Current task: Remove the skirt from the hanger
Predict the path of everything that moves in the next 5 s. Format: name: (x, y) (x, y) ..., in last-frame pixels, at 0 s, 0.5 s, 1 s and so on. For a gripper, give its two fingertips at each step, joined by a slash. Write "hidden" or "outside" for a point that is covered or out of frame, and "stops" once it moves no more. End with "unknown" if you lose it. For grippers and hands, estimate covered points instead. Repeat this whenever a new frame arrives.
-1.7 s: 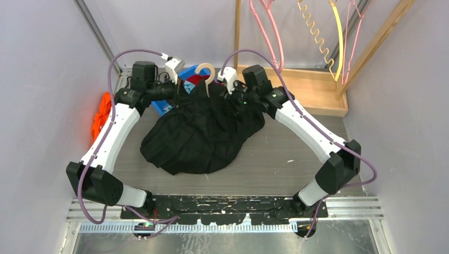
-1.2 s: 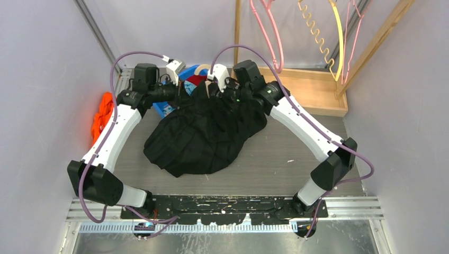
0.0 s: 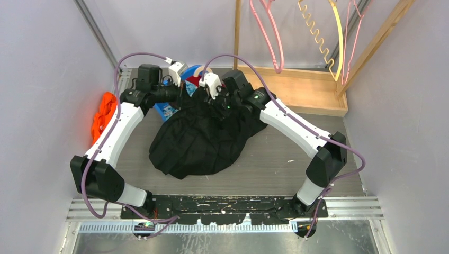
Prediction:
light wooden hanger: (208, 93) (209, 92) (209, 91) (208, 91) (208, 94) (208, 98) (208, 100) (211, 105) (214, 110) stops
robot's left gripper: (194, 103)/(195, 103) (192, 105)/(193, 105) (189, 108)/(190, 108) (189, 109)/(190, 109) (191, 110)/(191, 111) (191, 115)/(192, 115) (190, 118)/(191, 118) (192, 119)/(192, 119) (193, 118)/(194, 118) stops
robot's right gripper: (211, 114)/(215, 108) (230, 98)/(230, 98) (249, 84)/(249, 84) (247, 80)/(252, 76) (221, 92)/(225, 87) (215, 101)/(218, 95) (213, 106)/(214, 100) (220, 122)/(220, 122) (227, 120)/(227, 117) (226, 112)/(226, 103) (222, 111)/(223, 92)

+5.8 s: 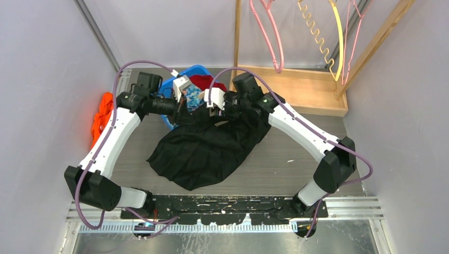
black pleated skirt: (210, 139) (209, 137) (208, 135) (208, 132) (209, 131) (208, 132) (207, 133) (206, 131) (205, 127) stops
light wooden hanger: (215, 112) (220, 113) (224, 113) (216, 106) (210, 101) (209, 102) (209, 103) (209, 101) (210, 97) (216, 96) (221, 97)
robot's left gripper: (195, 121)/(195, 122) (197, 121)/(197, 122) (196, 109)/(197, 110) (199, 100)/(199, 101) (187, 96)/(188, 97) (189, 99)/(190, 100) (188, 101)/(188, 102) (188, 101)/(188, 101) (188, 99)/(188, 99) (186, 88)/(187, 88) (180, 92)/(180, 93)
robot's right gripper: (220, 114)/(220, 105) (225, 115)/(226, 105) (237, 111)/(238, 101) (233, 115)/(235, 106) (233, 112)/(235, 102) (221, 103)/(224, 87) (218, 110)/(220, 93) (219, 113)/(220, 96) (221, 92)/(222, 88) (236, 97)/(236, 94) (239, 100)/(240, 97)

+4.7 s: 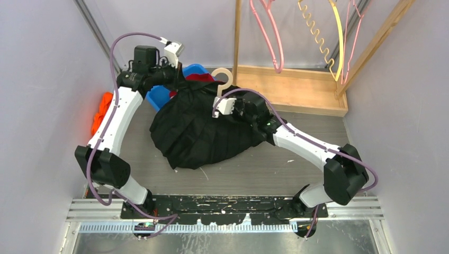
black pleated skirt: (206, 123) (204, 125) (202, 126) (212, 119) (211, 118) (212, 118) (214, 119) (214, 119) (212, 117) (212, 116) (222, 116)
light wooden hanger: (220, 97) (220, 95) (218, 92) (228, 89) (230, 88) (231, 87) (231, 88) (230, 89) (227, 91) (227, 91) (241, 88)
robot's left gripper: (186, 83)/(187, 83) (179, 101)/(180, 102) (163, 99)/(164, 100) (153, 102)/(171, 106) (166, 103)/(180, 107) (168, 99)/(181, 102) (170, 98)/(180, 100) (175, 104)/(175, 104) (159, 70)/(159, 70) (155, 82)/(156, 82) (153, 97)/(154, 97)
robot's right gripper: (238, 98)/(239, 94) (238, 100)/(239, 97) (229, 93)/(230, 89) (246, 90)/(247, 87) (247, 89)/(248, 85) (248, 90)/(249, 86) (248, 90)/(249, 87) (249, 91)/(250, 88) (242, 90)/(244, 87) (243, 95)/(244, 91) (251, 91)/(252, 88)

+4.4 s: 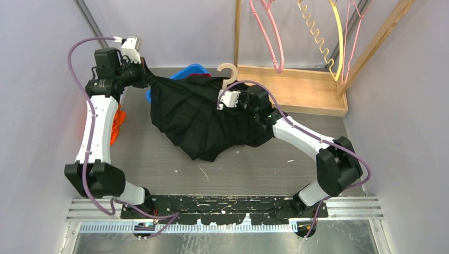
black pleated skirt: (210, 116) (220, 116) (229, 116) (220, 123) (209, 130) (208, 131) (210, 131) (211, 129) (212, 124) (209, 128) (210, 132)
light wooden hanger: (224, 92) (238, 88) (251, 85) (235, 91) (220, 96) (218, 96) (217, 94) (219, 91) (221, 88) (217, 94) (217, 95)
robot's left gripper: (155, 77)/(155, 77) (156, 96)/(156, 96) (144, 96)/(144, 96) (189, 88)/(189, 88) (209, 89)/(210, 90) (218, 101)/(219, 102) (220, 119)/(220, 120) (211, 109)/(213, 111) (202, 92)/(214, 108) (200, 72)/(211, 95) (211, 92)/(215, 113)
robot's right gripper: (242, 93)/(243, 90) (248, 93)/(249, 89) (268, 88)/(270, 85) (244, 94)/(246, 90) (230, 104)/(231, 101) (231, 104)/(231, 100) (230, 99)/(231, 96) (231, 98)/(232, 94) (235, 94)/(236, 91) (228, 100)/(229, 97) (229, 100)/(229, 97)

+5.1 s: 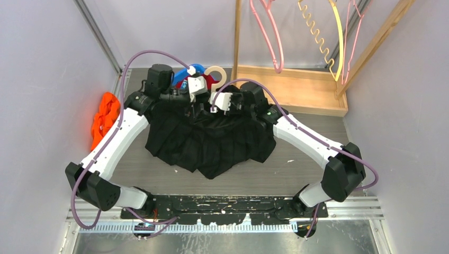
black pleated skirt: (210, 133) (214, 136) (217, 138) (212, 133) (203, 124) (199, 121) (199, 123) (191, 125) (184, 129) (181, 128) (189, 121)
light wooden hanger: (217, 95) (217, 98) (218, 100) (210, 90) (199, 84) (193, 82) (194, 85) (189, 87) (183, 94) (180, 87) (191, 62)
robot's left gripper: (211, 97)/(215, 117) (215, 103)/(217, 117) (216, 107)/(217, 107) (201, 95)/(202, 95) (195, 90)/(196, 91) (189, 93)/(189, 94) (191, 92)/(192, 93) (187, 95)/(187, 96) (180, 104)/(181, 105) (172, 95)/(173, 95) (188, 66)/(188, 67)
robot's right gripper: (229, 100)/(229, 96) (231, 103)/(231, 99) (233, 103)/(233, 99) (220, 97)/(228, 75) (221, 79)/(233, 66) (214, 77)/(227, 65) (209, 82)/(222, 67) (213, 84)/(220, 76) (220, 78)/(222, 76) (220, 76)/(222, 74) (221, 84)/(223, 82)

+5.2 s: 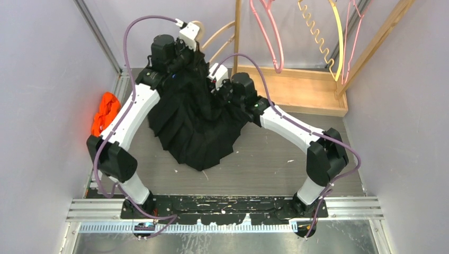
black pleated skirt: (197, 116) (197, 107) (195, 115) (189, 121) (186, 125) (187, 127) (185, 129) (184, 132) (184, 136) (184, 137) (183, 141)
light wooden hanger: (201, 49) (191, 37) (181, 54) (182, 72) (184, 81) (189, 77) (189, 86) (190, 96) (193, 103) (195, 105) (197, 111)
robot's left gripper: (202, 52)/(203, 53) (197, 26)/(198, 26) (174, 71)/(175, 72) (176, 83)/(177, 84) (180, 82)/(181, 83) (185, 77)/(186, 77) (185, 80)/(185, 81) (190, 99)/(190, 100) (194, 107)/(194, 108) (198, 107)/(198, 108) (196, 115)/(196, 116)
robot's right gripper: (210, 92)/(212, 90) (208, 100)/(210, 98) (205, 96)/(215, 83) (220, 93)/(229, 76) (212, 67)/(228, 51) (207, 109)/(219, 92) (213, 95)/(225, 74) (212, 94)/(222, 72) (211, 105)/(218, 83) (206, 117)/(210, 98) (207, 117)/(211, 97)

